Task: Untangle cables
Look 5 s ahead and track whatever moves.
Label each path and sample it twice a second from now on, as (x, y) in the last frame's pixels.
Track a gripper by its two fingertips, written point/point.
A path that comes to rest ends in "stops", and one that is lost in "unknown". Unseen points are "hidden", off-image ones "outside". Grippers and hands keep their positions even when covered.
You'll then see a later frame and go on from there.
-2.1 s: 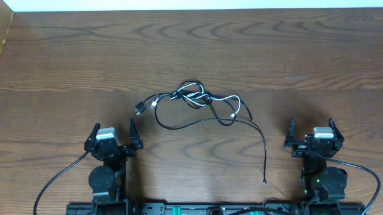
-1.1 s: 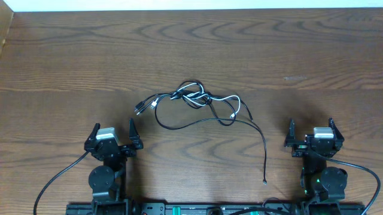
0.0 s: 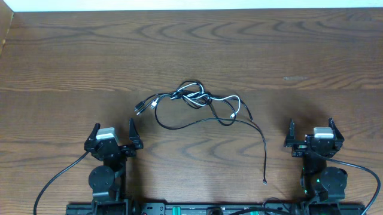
robot's left gripper: (101, 124)/(133, 119) (101, 124)/(133, 119) (101, 124)/(133, 119) (98, 124)/(129, 119) (81, 115)/(118, 111) (82, 110)/(121, 110) (93, 80)/(131, 83) (133, 80)/(158, 77) (143, 96)/(165, 87) (149, 96)/(162, 90) (153, 96)/(158, 94)

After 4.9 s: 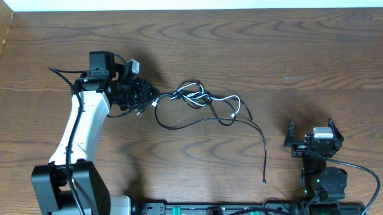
robot's left gripper: (152, 97)/(159, 93) (155, 95)/(156, 95) (152, 104)/(158, 101) (162, 122)/(169, 119) (155, 118)/(163, 115) (152, 127)/(159, 123) (153, 137)/(161, 132) (153, 141)/(167, 134) (160, 133)/(172, 123) (168, 135)/(177, 127) (170, 133)/(180, 125)

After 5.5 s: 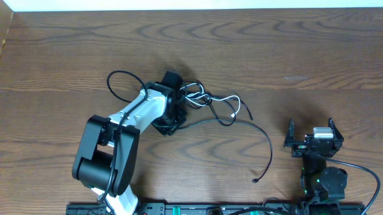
white cable: (198, 97) (203, 94) (203, 94) (203, 94) (203, 94) (203, 95) (191, 94) (175, 94) (178, 99) stops
long black cable: (206, 119) (214, 126) (212, 125) (212, 125) (212, 125) (212, 125) (202, 123) (188, 122) stops
short black cable: (200, 101) (205, 98) (205, 98) (205, 98) (205, 98) (205, 99) (193, 100) (177, 101) (179, 106) stops
robot's left gripper: (174, 132)/(180, 127) (180, 119)/(181, 118) (173, 93)/(182, 86) (183, 91)/(193, 85) (185, 95)/(195, 89) (186, 94)/(194, 90) (169, 89)/(170, 89) (162, 84)/(163, 84) (168, 86)/(171, 86) (162, 87)/(174, 89) (162, 90)/(174, 92)
robot's right gripper: (292, 119)/(327, 119) (292, 120)/(327, 119) (292, 120)/(327, 119) (292, 120)/(327, 119) (292, 120)/(327, 119) (292, 120)/(327, 119) (292, 120)/(327, 119) (292, 120)/(327, 119) (292, 119)/(327, 119) (293, 118)/(329, 118) (316, 109)/(362, 113)

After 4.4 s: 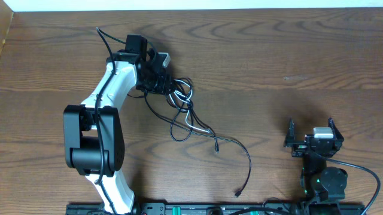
white cable: (180, 100) (180, 100) (181, 100) (181, 100) (183, 100) (184, 100) (186, 100) (188, 100) (190, 100) stops
short black cable: (180, 107) (180, 107) (180, 107) (180, 107) (182, 107) (184, 107) (185, 107) (187, 107) (190, 106) stops
robot's left gripper: (162, 87)/(174, 89) (162, 89)/(174, 91) (167, 93)/(178, 95) (165, 95)/(174, 97) (170, 95)/(174, 96) (174, 95)/(175, 95) (174, 94)/(176, 95) (172, 93)/(178, 95) (174, 94)/(182, 96) (176, 95)/(185, 98) (173, 95)/(183, 97)
robot's right gripper: (292, 119)/(327, 119) (311, 110)/(356, 113) (312, 72)/(364, 63) (264, 60)/(292, 47) (244, 74)/(261, 71) (221, 85)/(229, 89) (198, 89)/(205, 93) (194, 87)/(201, 90) (190, 87)/(195, 89) (193, 87)/(195, 88) (194, 90)/(196, 91)

